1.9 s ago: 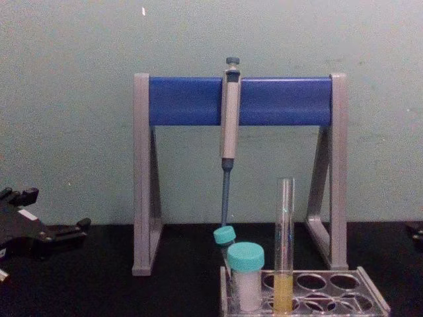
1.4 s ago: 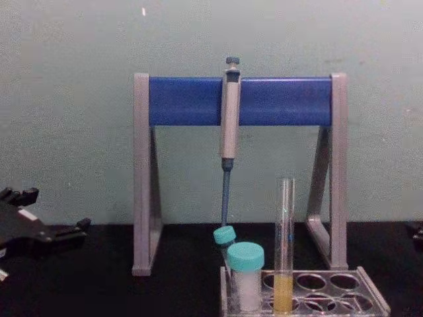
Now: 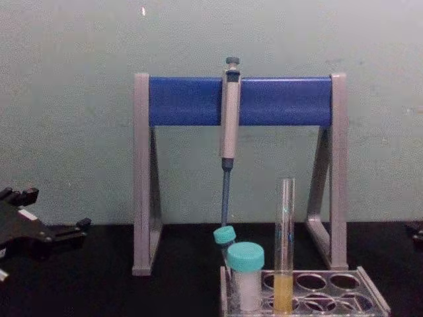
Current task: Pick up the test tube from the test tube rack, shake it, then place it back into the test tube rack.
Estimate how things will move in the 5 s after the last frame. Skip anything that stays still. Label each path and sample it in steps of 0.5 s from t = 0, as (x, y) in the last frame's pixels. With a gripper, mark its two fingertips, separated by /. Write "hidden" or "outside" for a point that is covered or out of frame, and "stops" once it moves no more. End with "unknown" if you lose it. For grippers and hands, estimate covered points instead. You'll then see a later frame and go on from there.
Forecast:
robot's right gripper: (411, 227)/outside (411, 227)/outside (411, 227)/outside (411, 227)/outside (411, 227)/outside (408, 225)/outside (374, 226)/(422, 201) (326, 234)/(370, 213) (288, 230)/(329, 214) (265, 227)/(305, 214) (261, 235)/(301, 223)

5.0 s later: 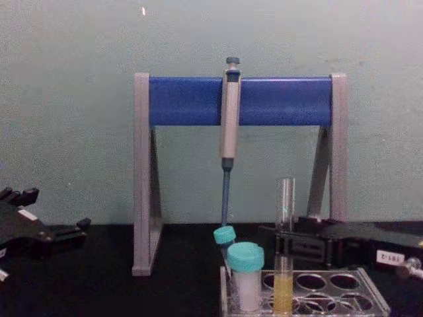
glass test tube with yellow liquid: (284, 256) (284, 256) (286, 256) (287, 255) (288, 255) (287, 251) (287, 243) (291, 219) (297, 176) (304, 158) (300, 163)
robot's right gripper: (261, 235)/(301, 223) (262, 236)/(302, 224) (268, 233)/(295, 225) (279, 230)/(288, 227) (279, 230)/(289, 227) (278, 225)/(288, 221) (277, 219)/(286, 214) (281, 190)/(291, 184) (290, 140)/(300, 135) (297, 126)/(307, 123) (325, 135)/(335, 131)

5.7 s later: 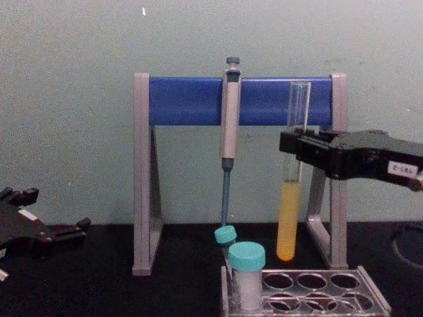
glass test tube with yellow liquid: (293, 170) (310, 168) (327, 166) (306, 167) (300, 165) (314, 160) (325, 163) (332, 173) (317, 188) (301, 175) (308, 164)
robot's right gripper: (285, 139)/(295, 135) (300, 131)/(311, 128) (320, 136)/(330, 133) (296, 151)/(306, 147) (293, 129)/(303, 126) (307, 129)/(318, 126) (313, 130)/(324, 127) (341, 143)/(351, 140) (313, 158)/(324, 154) (291, 144)/(301, 140) (303, 131)/(314, 128)

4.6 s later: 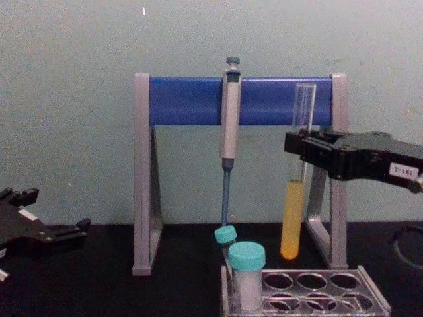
glass test tube with yellow liquid: (297, 171) (311, 163) (314, 161) (310, 160) (305, 175) (299, 194) (294, 208) (290, 221) (288, 235) (288, 246) (288, 253)
robot's right gripper: (290, 140)/(300, 136) (306, 131)/(316, 128) (307, 131)/(318, 128) (303, 128)/(314, 125) (296, 137)/(305, 132) (290, 161)/(297, 155) (288, 174)/(295, 168) (281, 190)/(289, 183) (278, 208)/(286, 201) (280, 222)/(288, 216) (278, 233)/(286, 227)

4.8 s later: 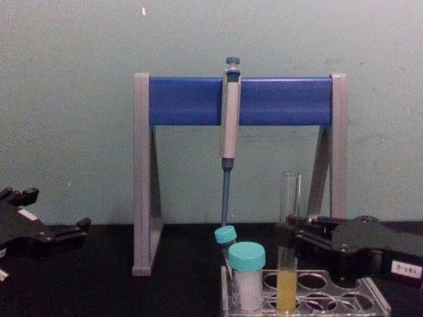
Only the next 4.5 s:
glass test tube with yellow liquid: (288, 252) (288, 255) (286, 258) (278, 256) stops
robot's right gripper: (279, 230)/(287, 223) (278, 238)/(286, 231) (278, 238)/(287, 231) (267, 245)/(292, 226) (263, 249)/(298, 222) (290, 162)/(331, 142) (387, 143)/outside (395, 240)/outside (390, 280)/outside (390, 280)/outside

